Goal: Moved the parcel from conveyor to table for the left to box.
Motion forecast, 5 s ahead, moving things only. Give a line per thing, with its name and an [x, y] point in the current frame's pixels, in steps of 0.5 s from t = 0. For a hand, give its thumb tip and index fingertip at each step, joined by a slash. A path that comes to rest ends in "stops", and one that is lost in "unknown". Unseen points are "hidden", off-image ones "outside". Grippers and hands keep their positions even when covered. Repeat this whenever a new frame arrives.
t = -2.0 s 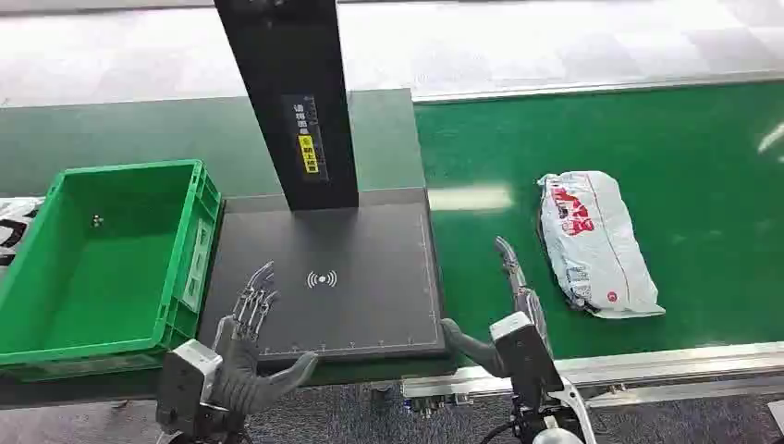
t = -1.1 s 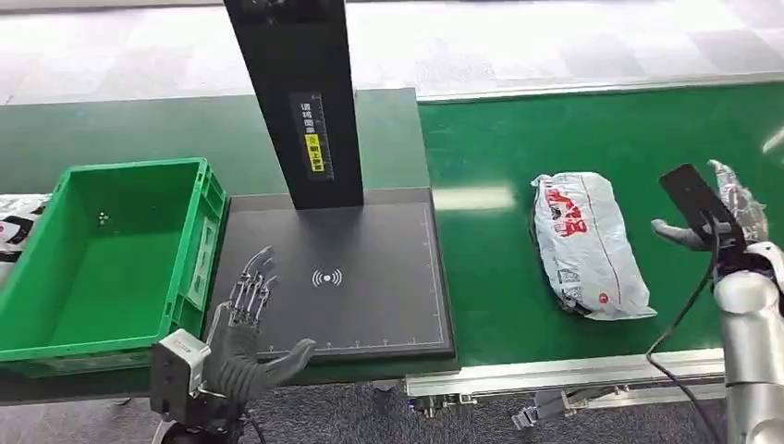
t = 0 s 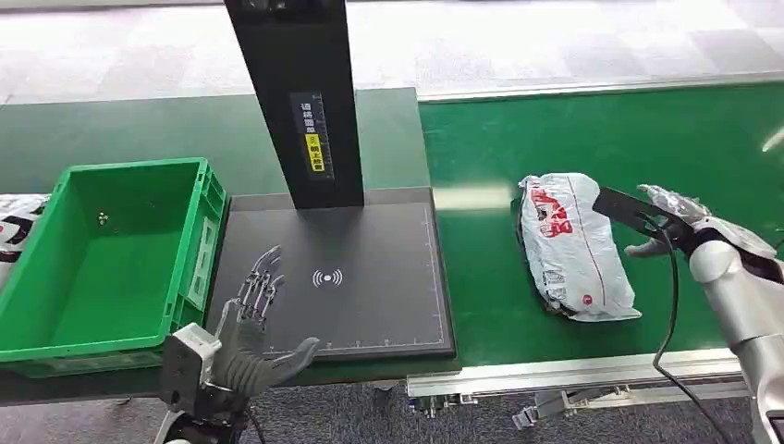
white parcel with red print: [573, 248] [566, 248] [556, 248] [555, 254] [562, 275] [574, 251] [540, 198] [423, 201] [354, 241] [344, 261] [331, 277]
white parcel with red print: hidden hidden hidden [782, 186] [780, 190] [777, 195] [775, 199] [773, 201] [770, 205] [768, 209] [767, 212]
left robot hand: [316, 341]/[279, 247] [319, 339]/[283, 246] [320, 337]/[283, 244] [321, 338]/[285, 246] [321, 339]/[286, 247] [319, 339]/[283, 248] [318, 337]/[280, 247] [321, 330]/[283, 241] stops
right robot hand: [626, 250]/[639, 186] [601, 292]/[612, 229] [552, 305]/[556, 250] [540, 314]/[553, 273] [551, 326]/[570, 296] [570, 305]/[592, 272] [544, 259]/[566, 221] [443, 259]/[457, 218] [388, 280]/[395, 241] [376, 292]/[383, 255] [376, 281]/[379, 211]

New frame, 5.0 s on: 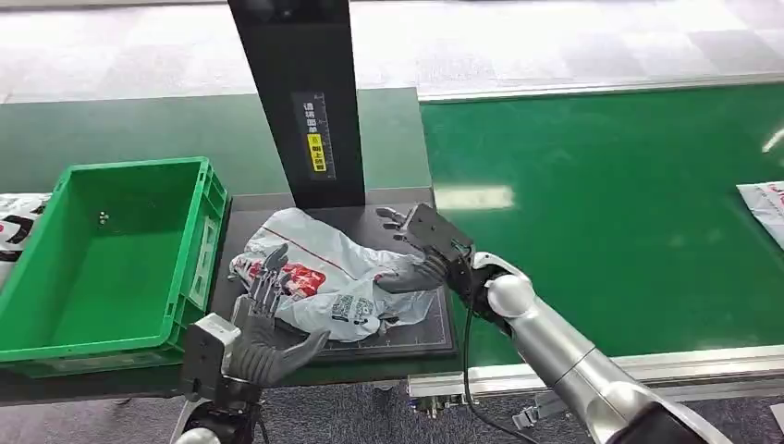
white parcel with red print: [331, 277] [336, 283] [334, 283] [331, 279] [328, 276] [327, 276] [327, 275] [333, 273] [332, 274] [328, 277] [235, 211]
white parcel with red print: [767, 212] [766, 216] [765, 220] [764, 223] [762, 227] [761, 231] [760, 235] [757, 241] [754, 244] [751, 247] [747, 249]
left robot hand: [327, 331]/[287, 245] [336, 342]/[298, 250] [394, 391]/[381, 292] [422, 393]/[417, 297] [433, 372]/[423, 285] [424, 357]/[415, 250] [414, 322]/[404, 267] [414, 311]/[407, 272] [407, 309]/[398, 276] [397, 308]/[382, 283] [285, 242]/[255, 205]
right robot hand: [376, 281]/[379, 211] [397, 260]/[403, 167] [415, 260]/[425, 155] [419, 269]/[433, 155] [417, 277]/[435, 159] [426, 278]/[445, 164] [428, 275]/[444, 159] [429, 274]/[444, 156] [432, 273]/[447, 157] [434, 272]/[451, 158] [453, 287]/[472, 177]

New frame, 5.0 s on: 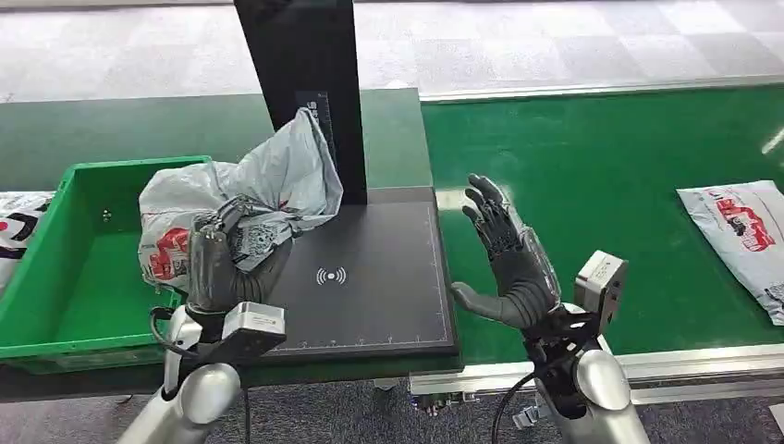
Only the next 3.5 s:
white parcel with red print: [235, 211] [76, 166] [60, 201] [74, 230] [97, 249] stops
white parcel with red print: [747, 249] [742, 250] [738, 251] [734, 252] [729, 253] [724, 253] stops
left robot hand: [285, 242]/[255, 205] [116, 169]/[55, 157] [102, 175]/[46, 157] [108, 177]/[29, 141] [101, 191]/[0, 150] [135, 244]/[66, 207] [279, 312]/[232, 233] [365, 353]/[331, 249]
right robot hand: [453, 287]/[472, 177] [457, 289]/[478, 180] [460, 295]/[476, 185] [462, 296]/[475, 186] [463, 299]/[475, 189] [458, 305]/[480, 202] [450, 311]/[493, 224] [445, 314]/[501, 237]

